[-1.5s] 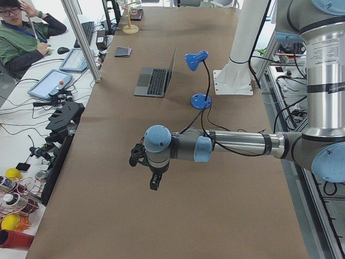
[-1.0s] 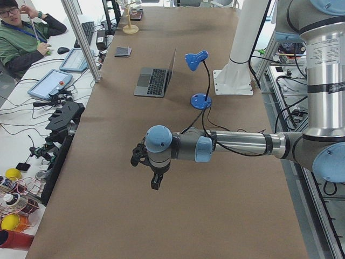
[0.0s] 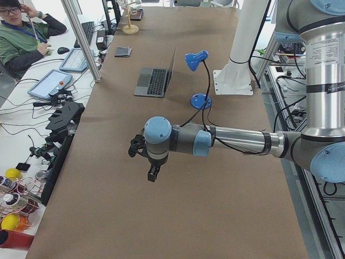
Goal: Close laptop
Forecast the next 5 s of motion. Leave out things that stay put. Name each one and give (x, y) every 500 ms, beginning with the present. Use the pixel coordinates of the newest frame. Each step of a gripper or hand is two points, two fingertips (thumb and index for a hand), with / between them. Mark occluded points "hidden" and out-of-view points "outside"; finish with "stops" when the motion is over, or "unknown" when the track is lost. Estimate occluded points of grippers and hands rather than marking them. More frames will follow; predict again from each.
left gripper: (151, 181)/(152, 179) (141, 172)/(142, 169) (132, 163)/(131, 160) (132, 150)/(131, 148) (140, 134)/(138, 132) (149, 116)/(147, 114) (158, 99)/(157, 97) (166, 90)/(165, 89) (172, 83)/(171, 82) (176, 77)/(175, 76) (175, 74)/(174, 73)
right gripper: outside outside outside (171, 13)/(172, 13) (174, 20)/(176, 20) (179, 30)/(181, 30) (184, 41)/(186, 41) (187, 46)/(189, 46) (189, 50)/(191, 50) (188, 52)/(189, 52) (184, 52)/(186, 52)
hand on the left: (21, 11)/(19, 5) (23, 11)/(20, 5) (24, 10)/(22, 4) (24, 10)/(22, 3) (24, 9)/(22, 2) (24, 8)/(21, 2) (24, 7)/(20, 1) (24, 10)/(21, 5) (25, 14)/(23, 10) stops

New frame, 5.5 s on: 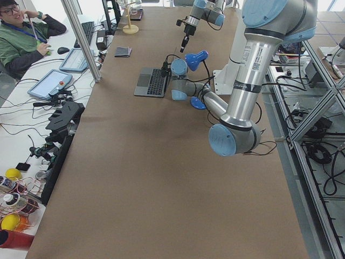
left gripper: (174, 71)/(173, 70) (169, 69)/(168, 68) (164, 68)/(164, 67) (159, 69)/(158, 68) (153, 70)/(153, 69) (148, 73)/(148, 72) (145, 77)/(144, 75) (141, 81)/(141, 79) (141, 85)/(141, 83) (141, 89)/(141, 87) (140, 98)/(139, 96)
right gripper: (181, 52)/(182, 52) (176, 51)/(178, 52) (172, 50)/(174, 51) (165, 51)/(167, 51) (158, 52)/(159, 52) (152, 53)/(153, 53) (150, 55)/(151, 56) (148, 58)/(149, 59) (146, 59)/(148, 60) (145, 60)/(147, 61) (147, 52)/(149, 53)
hand on the right: (42, 43)/(51, 45) (42, 43)/(51, 45) (42, 43)/(51, 45) (42, 43)/(51, 45) (42, 44)/(50, 46) (42, 44)/(50, 46) (41, 44)/(48, 45) (40, 44)/(45, 45) stops

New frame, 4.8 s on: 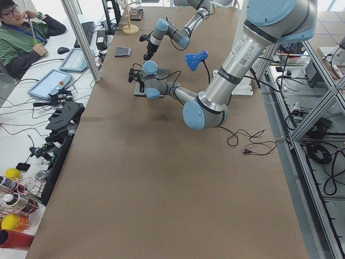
left gripper: (142, 91)/(142, 90) (138, 106)/(137, 104) (134, 120)/(132, 118) (133, 137)/(130, 135) (142, 165)/(141, 163) (151, 193)/(152, 190) (157, 202)/(158, 200) (160, 202)/(161, 200) (163, 202)/(165, 200) stops
right gripper: (144, 60)/(146, 61) (151, 43)/(152, 43) (157, 25)/(159, 25) (162, 11)/(164, 11) outside outside outside outside outside outside outside

